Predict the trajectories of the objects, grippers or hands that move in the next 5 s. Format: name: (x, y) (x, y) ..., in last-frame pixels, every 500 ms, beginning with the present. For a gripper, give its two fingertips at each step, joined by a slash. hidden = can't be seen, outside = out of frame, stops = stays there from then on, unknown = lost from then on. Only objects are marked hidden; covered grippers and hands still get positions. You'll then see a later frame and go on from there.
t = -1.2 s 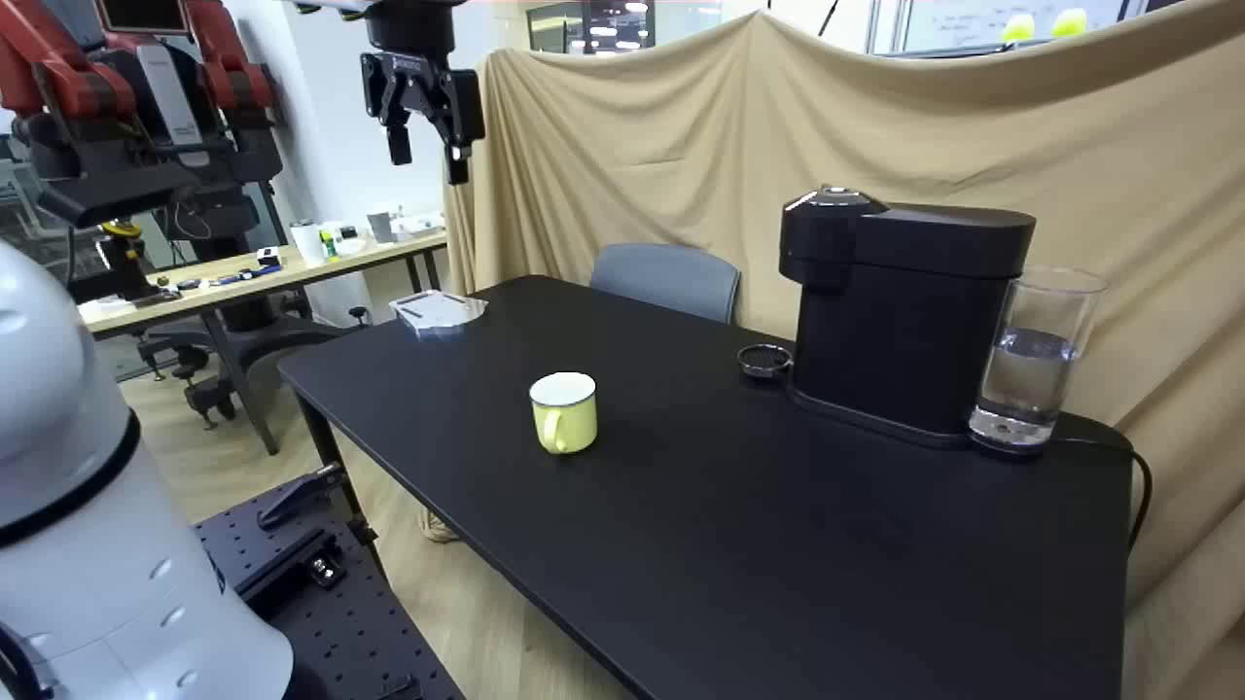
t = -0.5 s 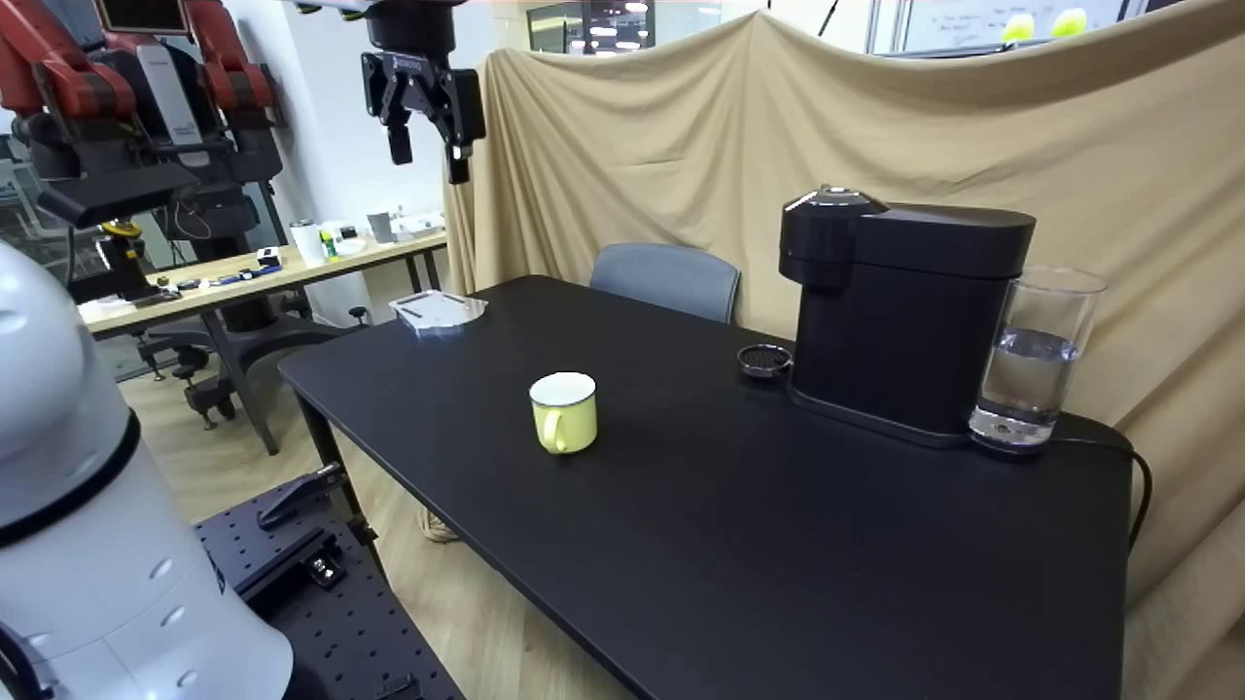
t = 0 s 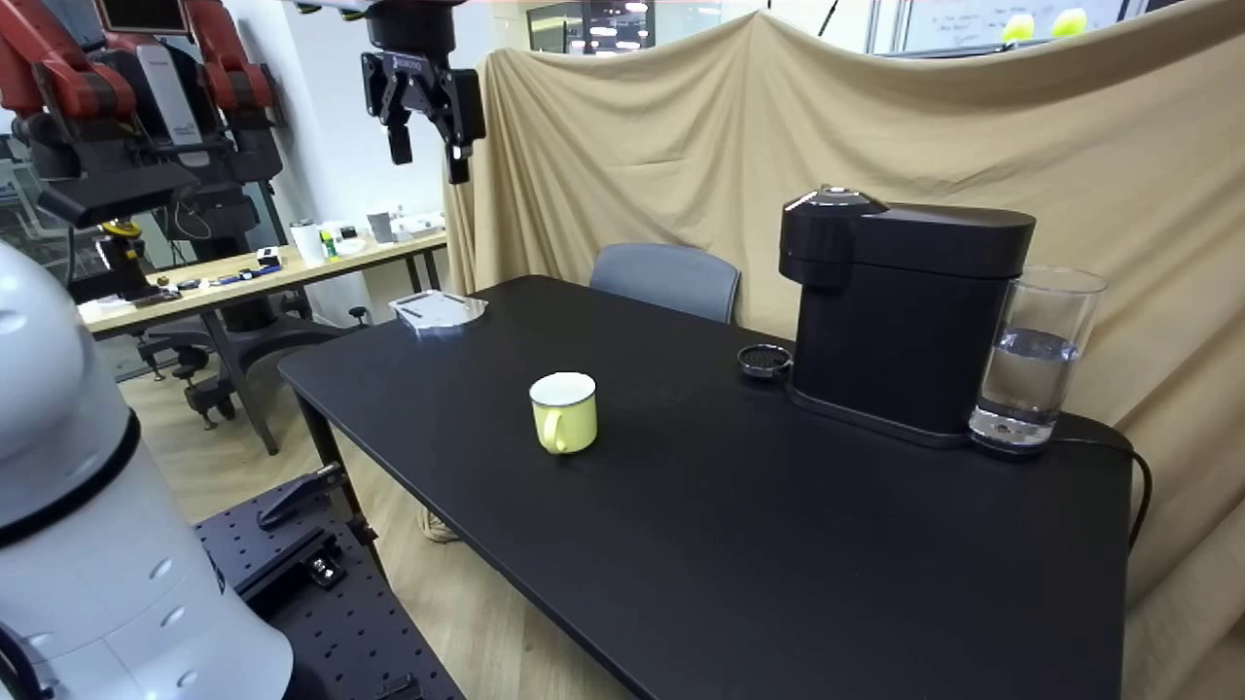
yellow mug: (564, 414) (564, 414) (564, 414) (564, 414) (564, 414) (564, 414) (564, 414) (565, 414) (566, 412) (568, 410) (595, 405)
gripper: (459, 181)/(407, 163) (482, 181)/(430, 167) (577, 248)/(525, 240) (590, 347)/(540, 332) (594, 380)/(545, 362) (602, 394)/(554, 376) (610, 416)/(567, 393) (599, 425)/(574, 412) (577, 424)/(572, 421) (590, 416)/(585, 414) (640, 390)/(635, 388)

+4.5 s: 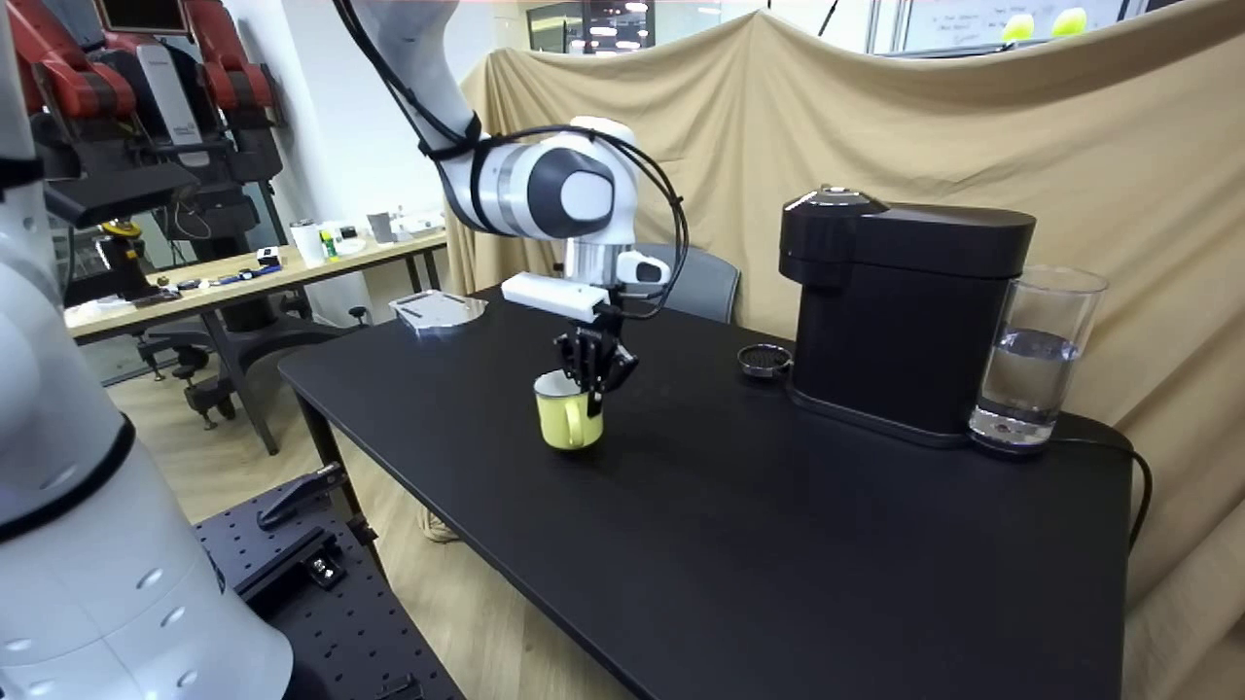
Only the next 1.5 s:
yellow mug: (568, 410) (597, 405) (626, 400) (654, 395)
gripper: (593, 414)/(588, 412) (643, 390)/(638, 388) (677, 399)/(671, 397) (689, 390)/(667, 385)

